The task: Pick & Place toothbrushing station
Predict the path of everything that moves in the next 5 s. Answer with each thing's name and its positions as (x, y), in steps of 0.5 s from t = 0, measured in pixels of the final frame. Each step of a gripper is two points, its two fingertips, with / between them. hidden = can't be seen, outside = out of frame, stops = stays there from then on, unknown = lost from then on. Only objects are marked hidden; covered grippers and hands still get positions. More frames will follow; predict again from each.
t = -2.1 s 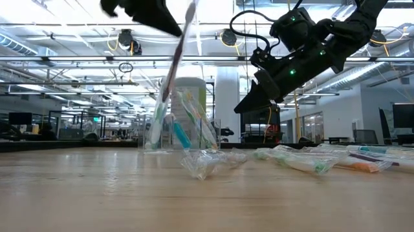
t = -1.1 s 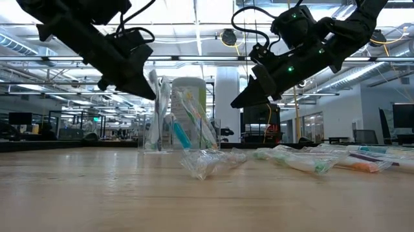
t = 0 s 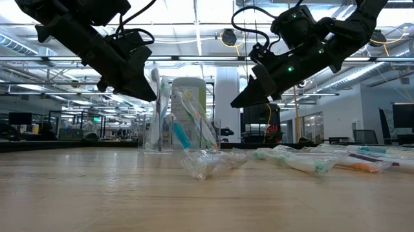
wrapped orange toothbrush: (215, 162) (215, 162) (215, 162) (215, 162) (215, 162) (216, 162) (215, 145) (198, 60) (197, 71) (201, 101) (198, 114)
wrapped green and white toothbrush: (296, 160) (296, 160) (296, 160) (296, 160) (296, 160) (297, 160) (300, 160) (307, 160) stops
robot's left gripper: (153, 99)/(157, 98) (165, 84)/(169, 82) (183, 54)/(186, 48) (182, 39)/(182, 36) (185, 37)/(186, 35) outside outside (112, 38)/(107, 33) (118, 58)/(113, 54) (127, 53)/(124, 47) (102, 71)/(99, 64)
robot's right gripper: (234, 104)/(238, 105) (233, 103)/(236, 103) (234, 100)/(234, 100) (260, 89)/(248, 93) (242, 99)/(222, 103) (230, 157)/(206, 157) (218, 160)/(213, 159) (172, 7)/(171, 7) (189, 41)/(189, 42) (192, 76)/(192, 76) (193, 96)/(195, 97)

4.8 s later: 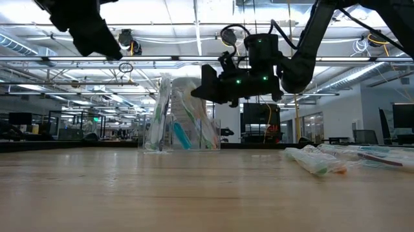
small blue mouthwash bottle: hidden hidden hidden hidden hidden hidden (186, 104) (185, 114) (184, 126) (183, 131) (184, 131)
robot's left gripper: (121, 57)/(119, 51) (45, 94)/(42, 85) outside outside outside (169, 71)/(174, 69) (191, 84)/(196, 84) (192, 103)/(199, 104) (191, 98)/(203, 99) (195, 71)/(206, 68) (199, 70)/(210, 67)
robot's right gripper: (195, 94)/(195, 94) (191, 96)/(194, 97) (191, 84)/(197, 86) (209, 68)/(214, 71) (221, 57)/(223, 61) (220, 50)/(223, 56) (221, 49)/(225, 54) (221, 51)/(225, 55) (243, 83)/(247, 84) (311, 121)/(318, 119) (337, 148)/(346, 144)

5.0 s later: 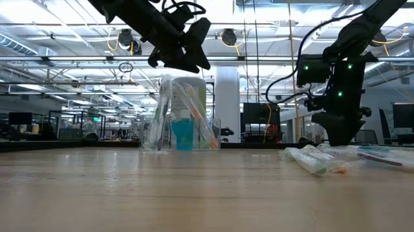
wrapped light green toothbrush: (342, 150) (332, 145) (292, 100) (244, 52) (233, 49) (224, 54) (173, 48) (155, 75) (148, 111) (144, 110) (143, 110)
robot's left gripper: (199, 70)/(210, 67) (199, 56)/(208, 54) (201, 41)/(207, 33) (227, 41)/(234, 30) (231, 40)/(237, 29) (233, 37)/(233, 37) (179, 25)/(179, 25) (158, 69)/(159, 69) (147, 99)/(148, 98) (147, 98)/(151, 95) (146, 76)/(151, 71)
robot's right gripper: (337, 148)/(346, 144) (333, 145)/(334, 145) (268, 84)/(268, 84) (235, 26)/(235, 26) (225, 24)/(225, 24) (224, 24)/(223, 27) (239, 42)/(237, 54) (244, 49)/(242, 62) (284, 119)/(284, 127) (333, 117)/(335, 127) outside

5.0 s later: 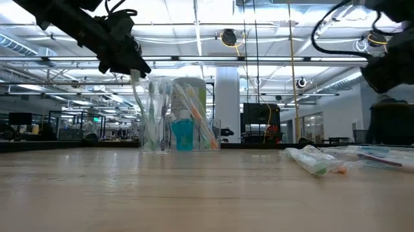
wrapped light green toothbrush: (143, 110) (143, 110) (143, 111) (143, 111) (143, 111) (143, 111) (143, 111) (145, 109) (148, 107) (151, 105) (147, 107)
wrapped blue toothbrush: (383, 151) (383, 151) (385, 151) (374, 130) (360, 103) (273, 72) (218, 87) (214, 107) (214, 109) stops
robot's left gripper: (146, 76)/(151, 71) (145, 77)/(150, 73) (143, 80)/(148, 76) (143, 81)/(147, 77) (143, 81)/(147, 76) (143, 80)/(148, 76) (144, 80)/(148, 75) (144, 80)/(148, 75) (145, 79)/(149, 74) (163, 67)/(165, 57) (145, 69)/(151, 67)
robot's right gripper: outside outside outside outside (384, 92)/(384, 93) (240, 20)/(240, 21) (215, 70)/(216, 71) (215, 95)/(216, 95) (217, 96)/(221, 98) (246, 104)/(250, 107) (253, 104)/(255, 107)

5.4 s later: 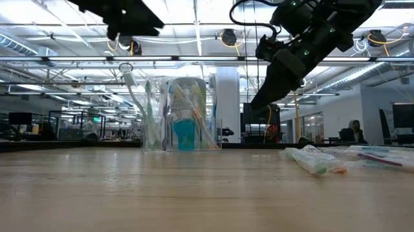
wrapped green and white toothbrush: (308, 160) (308, 160) (308, 160) (308, 160) (262, 115) (216, 69) (191, 54) (181, 61) (170, 67) (167, 81) (164, 95)
robot's left gripper: (160, 34)/(164, 27) (204, 49)/(213, 41) (249, 100)/(264, 93) (279, 147)/(298, 142) (279, 165)/(289, 165) (236, 101)/(236, 101) (173, 36)/(173, 36) (195, 44)/(195, 44) (176, 58)/(176, 58) (174, 74)/(174, 74) (174, 81)/(174, 81)
robot's right gripper: (253, 103)/(254, 106) (253, 103)/(254, 106) (308, 112)/(306, 115) (328, 118)/(325, 120) (326, 115)/(322, 117) (324, 114)/(321, 117) (318, 111)/(315, 114) (308, 104)/(306, 108) (279, 76)/(276, 81) stops

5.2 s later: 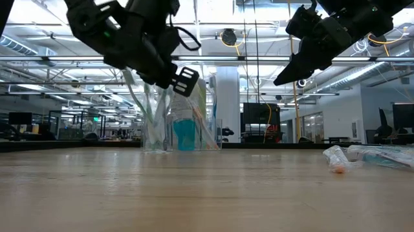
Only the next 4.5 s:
wrapped green and white toothbrush: (163, 101) (162, 110) stops
robot's left gripper: (170, 80)/(170, 80) (167, 84)/(168, 84) (176, 98)/(181, 100) (170, 70)/(178, 72) (163, 88)/(170, 91) (163, 82)/(169, 84) (170, 63)/(174, 60) (155, 37)/(158, 34) stops
robot's right gripper: (280, 77)/(277, 82) (279, 76)/(277, 82) (274, 70)/(272, 76) (273, 69)/(271, 75) (274, 73)/(272, 79) (271, 71)/(270, 77) (268, 68)/(267, 75) (255, 68)/(252, 77) (321, 115)/(320, 118) (351, 123)/(357, 124)

